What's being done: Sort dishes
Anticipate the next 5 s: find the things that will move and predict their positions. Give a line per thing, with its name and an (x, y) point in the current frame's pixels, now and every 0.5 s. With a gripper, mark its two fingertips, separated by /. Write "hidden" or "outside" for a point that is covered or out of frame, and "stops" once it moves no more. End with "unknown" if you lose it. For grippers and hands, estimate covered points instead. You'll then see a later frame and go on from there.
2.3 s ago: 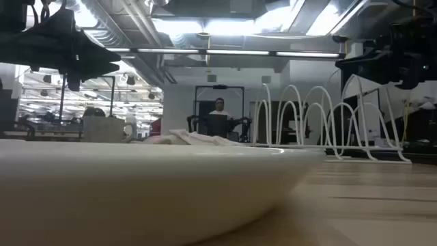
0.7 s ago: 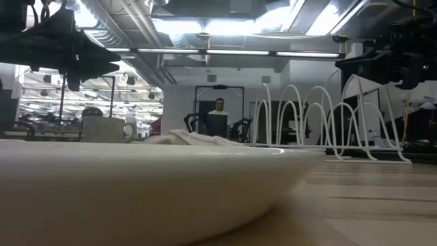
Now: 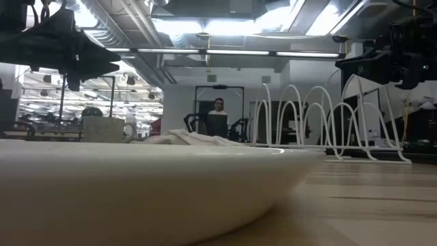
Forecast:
robot's right gripper: (340, 69)/(336, 68) (339, 68)/(335, 66) (343, 47)/(338, 51) (354, 12)/(347, 19) (340, 7)/(334, 17) outside outside/(274, 13) (260, 57)/(254, 76) (236, 106)/(237, 122) (239, 142)/(243, 154) (210, 164)/(218, 178)

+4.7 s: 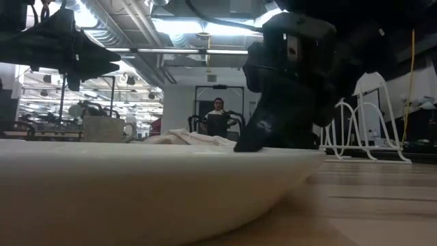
white plate: (126, 190) (117, 191) (143, 188) (158, 186) (156, 147) (187, 70) (230, 11) (279, 2) (308, 6) (329, 12) (350, 19)
robot's right gripper: (238, 156)/(243, 168) (189, 169)/(200, 182) (195, 177)/(195, 178) (187, 165)/(188, 166) (199, 104)/(199, 104) (232, 55)/(232, 55) outside outside outside outside outside

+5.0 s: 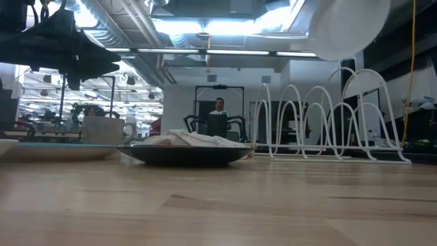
white plate: (350, 19) (338, 34) (335, 40) (338, 50) (340, 74) (342, 106) (340, 118) (336, 116) stops
white wire dish rack: (329, 122) (329, 122) (329, 122) (331, 122) (334, 121) (325, 120) (313, 120) (310, 120) stops
white dish towel: (190, 142) (190, 142) (190, 142) (190, 142) (190, 142) (186, 142) (181, 142) stops
robot's right gripper: outside outside (337, 2)/(337, 2) (341, 12)/(341, 12) (340, 38)/(340, 38) (347, 75)/(347, 75) (346, 86)/(349, 84) (340, 84)/(345, 81) (334, 68)/(339, 66) (320, 44)/(324, 44) (267, 51)/(270, 53)

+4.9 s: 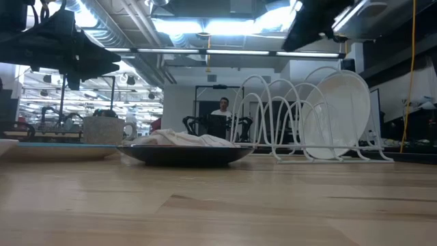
white plate: (1, 147) (1, 147) (1, 147) (1, 147) (1, 147) (1, 147) (0, 146) (3, 138) (44, 131) (65, 130) (70, 132)
robot's left gripper: (119, 68)/(120, 61) (116, 60)/(111, 49) (84, 48)/(68, 33) (41, 75)/(11, 61) (31, 138)/outside (18, 164)/outside (3, 163)/outside (55, 137)/(51, 136) (114, 109)/(113, 109) (133, 99)/(133, 98) (134, 98)/(134, 97)
robot's right gripper: (282, 49)/(285, 51) (203, 46)/(207, 51) (189, 74)/(194, 80) (186, 66)/(190, 73) (186, 67)/(191, 74) (186, 67)/(191, 74) (182, 59)/(187, 66) (176, 43)/(180, 52) (174, 36)/(177, 47) (183, 60)/(187, 71) (187, 64)/(191, 76)

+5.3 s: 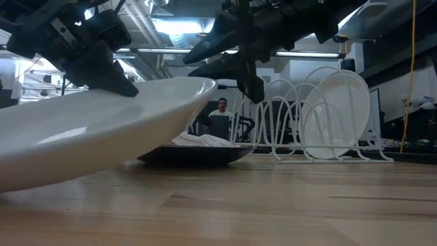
white plate: (74, 133) (88, 131) (106, 124) (118, 115) (119, 109) (115, 101) (111, 78) (109, 42) (189, 37) (246, 2) (275, 16)
robot's left gripper: (137, 97)/(137, 96) (141, 94)/(140, 93) (154, 81)/(154, 80) (160, 74)/(159, 74) (160, 73)/(160, 66) (164, 78)/(164, 69) (161, 72)/(159, 63) (153, 48)/(151, 38) (129, 14)/(126, 2) (123, 29)/(120, 19) (122, 39)/(119, 29)
robot's right gripper: (186, 64)/(191, 76) (193, 77)/(198, 88) (194, 77)/(199, 88) (195, 87)/(197, 92) (193, 84)/(194, 86) (193, 86)/(194, 87) (198, 91)/(198, 93) (174, 36)/(174, 38) (210, 2)/(210, 3) outside outside

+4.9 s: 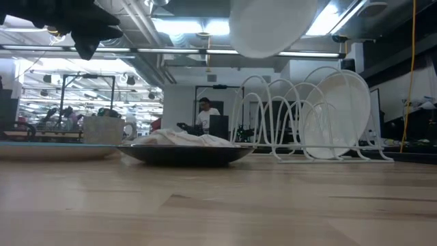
white plate: (335, 115) (335, 115) (335, 115) (339, 115) (345, 115) stops
white plate: (273, 12) (282, 30) (294, 30) (312, 54) (332, 92) (341, 112) (340, 112) (338, 113) (332, 115) stops
white wire dish rack: (309, 120) (309, 120) (309, 120) (315, 120) (323, 119) stops
robot's left gripper: (122, 36)/(119, 27) (122, 39)/(119, 29) (122, 39)/(119, 29) (122, 39)/(119, 29) (122, 39)/(119, 29) (122, 39)/(119, 29) (122, 39)/(119, 29) (122, 39)/(119, 29) (116, 52)/(113, 43) (115, 70)/(107, 63) (109, 124)/(93, 127)
robot's right gripper: outside (288, 2)/(288, 2) outside (307, 20)/(307, 20) (327, 67)/(327, 67) (322, 83)/(323, 81) (324, 86)/(328, 81) (314, 61)/(319, 57) (288, 49)/(293, 48) (246, 43)/(251, 45) (221, 87)/(226, 88)

